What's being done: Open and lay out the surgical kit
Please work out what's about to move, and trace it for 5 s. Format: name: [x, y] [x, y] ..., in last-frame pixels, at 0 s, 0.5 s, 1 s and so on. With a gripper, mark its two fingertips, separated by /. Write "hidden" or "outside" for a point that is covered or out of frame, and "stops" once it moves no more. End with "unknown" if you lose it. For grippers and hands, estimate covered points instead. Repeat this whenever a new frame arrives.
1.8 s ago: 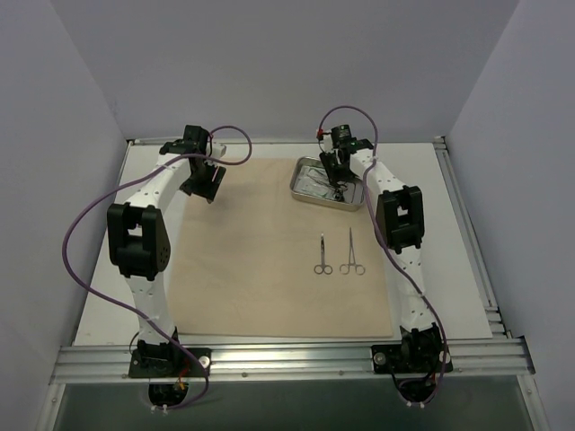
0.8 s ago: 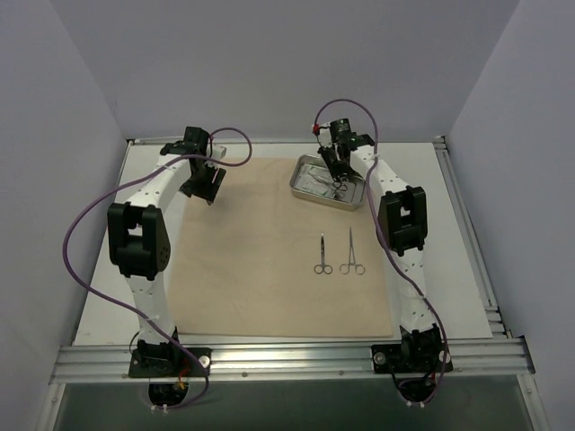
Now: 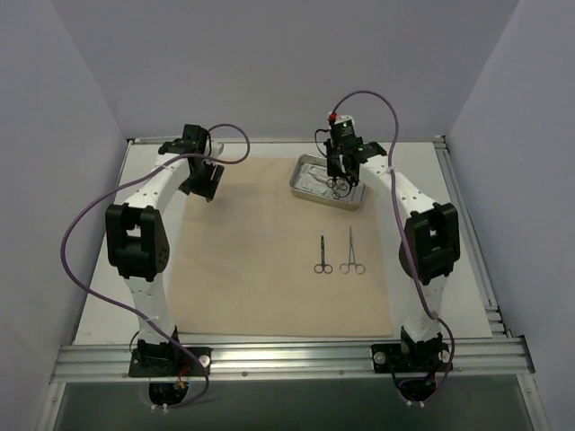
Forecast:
steel surgical scissors: [334, 171] [305, 250] [301, 257] stops
robot's left gripper: [191, 195]/[209, 201] [185, 187]/[205, 191] [188, 184]/[208, 189] [188, 184]/[208, 189] [187, 184]/[207, 189] [183, 180]/[203, 185] [184, 183]/[203, 188] stops
robot's right gripper: [330, 172]/[334, 172] [302, 254]/[306, 254] [298, 258]/[302, 258] [295, 258]/[304, 259] [289, 236]/[300, 237] [325, 142]/[332, 142] [323, 181]/[330, 178] [325, 183]/[332, 181] [325, 186]/[332, 183] stops

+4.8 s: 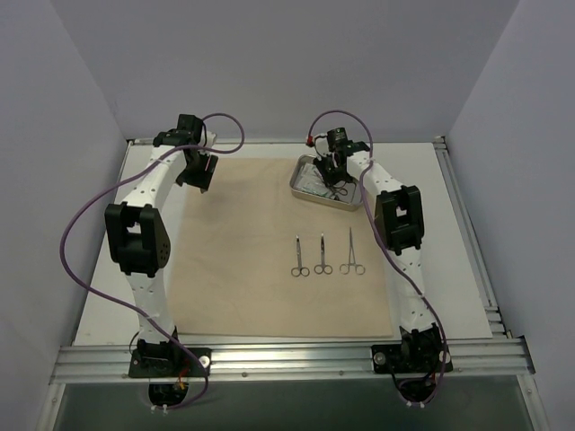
robot's right gripper: [327, 186]/[330, 184] [329, 181]/[332, 179] [330, 169]/[334, 168] [332, 156]/[335, 156] [300, 206]/[302, 205] [334, 159]/[340, 159] [337, 174]/[343, 174] [336, 176]/[340, 176] [336, 181]/[340, 181] [337, 181]/[339, 181] [342, 166]/[344, 166]

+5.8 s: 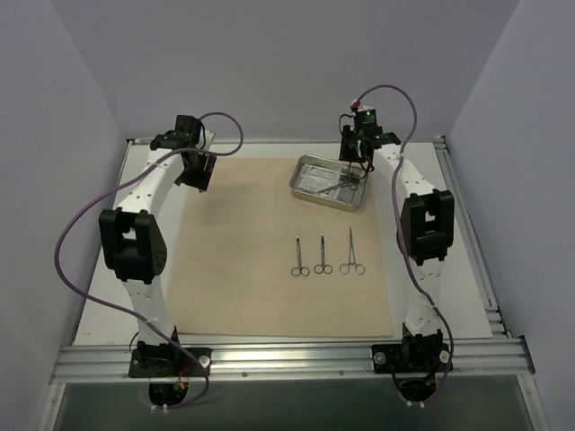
robot's left gripper: [182, 185]/[201, 191] [181, 185]/[200, 191] [188, 190]/[206, 198] [191, 192]/[209, 200] [190, 192]/[208, 200] [190, 193]/[207, 201] [191, 193]/[208, 202] [248, 171]/[264, 179] [288, 174]/[304, 178] [290, 178]/[294, 179] [293, 178]/[293, 178]
robot's right gripper: [341, 158]/[348, 159] [347, 166]/[364, 156] [349, 176]/[354, 159] [344, 191]/[344, 176] [340, 191]/[340, 176] [341, 198]/[340, 187] [340, 195]/[340, 192] [331, 189]/[332, 185] [340, 168]/[345, 158] [336, 181]/[339, 171] [336, 188]/[339, 179]

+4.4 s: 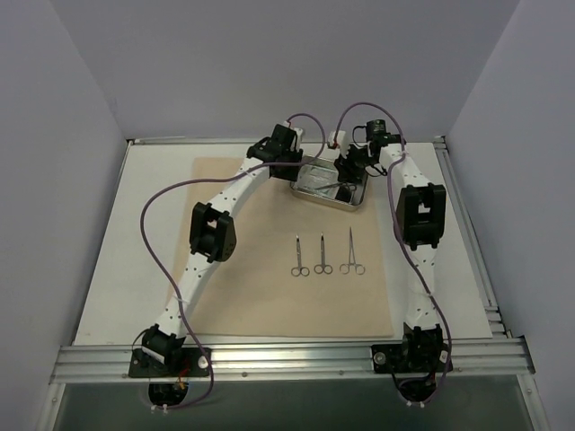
robot's right gripper: [337, 180]/[341, 171] [336, 187]/[338, 178] [335, 192]/[338, 182] [336, 193]/[337, 190] [335, 192]/[339, 186] [336, 192]/[338, 190] [334, 189]/[335, 187] [333, 183]/[336, 179] [341, 195]/[348, 192] [341, 197]/[349, 194] [334, 190]/[341, 189]

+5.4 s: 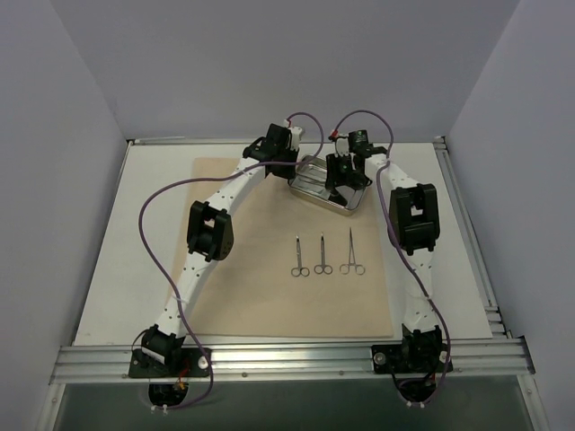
robot's right gripper: [326, 187]/[332, 186] [328, 178]/[335, 175] [315, 185]/[321, 181] [316, 188]/[319, 186] [317, 190]/[322, 187] [319, 189]/[325, 185] [324, 187]/[330, 183] [324, 193]/[331, 188] [327, 191]/[328, 190] [324, 190]/[326, 188] [327, 177]/[329, 176]

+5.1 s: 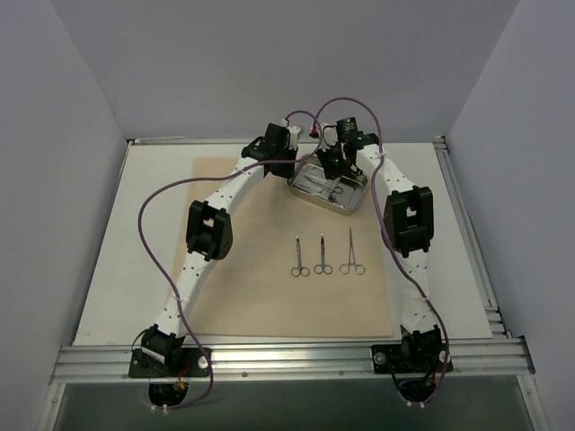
robot's right gripper: [326, 178]/[329, 175] [315, 191]/[320, 188] [317, 186]/[325, 182] [330, 170]/[342, 166] [334, 191]/[346, 188] [335, 193]/[346, 190] [333, 190]/[341, 187] [335, 187]/[337, 187] [333, 192]/[335, 192] [338, 191]/[339, 191] [336, 186]/[337, 186]

